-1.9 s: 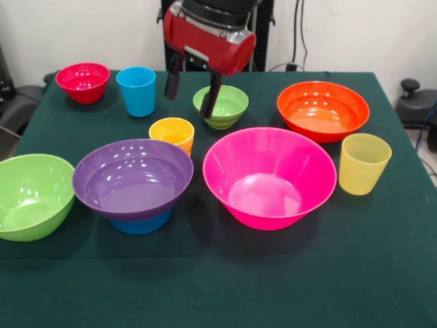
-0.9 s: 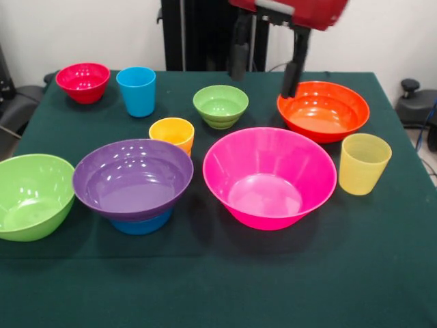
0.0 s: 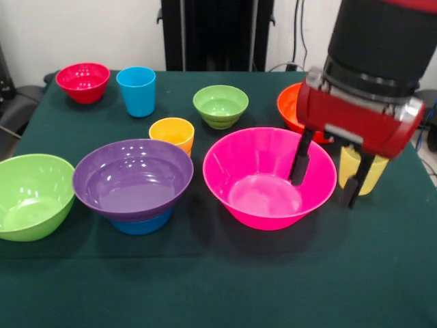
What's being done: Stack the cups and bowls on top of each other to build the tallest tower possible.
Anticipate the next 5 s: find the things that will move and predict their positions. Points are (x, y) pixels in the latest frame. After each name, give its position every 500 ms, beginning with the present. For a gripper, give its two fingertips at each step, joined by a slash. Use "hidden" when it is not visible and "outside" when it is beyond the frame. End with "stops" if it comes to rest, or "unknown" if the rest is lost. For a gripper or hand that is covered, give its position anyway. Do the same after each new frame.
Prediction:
gripper: (337, 207)/(300, 189) (304, 243)/(273, 225) (303, 254)/(274, 236) (330, 265)/(301, 248) (349, 262)/(320, 245) (372, 245)/(342, 227) (396, 213)/(363, 194) (386, 183)/(356, 164) (355, 168)/(329, 148) (330, 176)/(307, 155) (323, 194)/(298, 173)

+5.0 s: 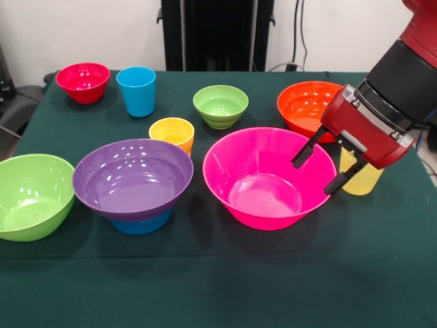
large pink bowl: (269, 178) (269, 178) (269, 178) (269, 178) (269, 178) (269, 178) (269, 178) (266, 179) (255, 183) (259, 173) (276, 136)
gripper: (323, 194)/(298, 173) (317, 202)/(292, 181) (318, 203)/(294, 182) (318, 214)/(293, 195) (305, 212)/(281, 193) (302, 220)/(279, 202) (304, 231)/(281, 213) (306, 231)/(283, 214) (301, 226)/(298, 224) (302, 202)/(301, 202) (328, 141)/(328, 141)

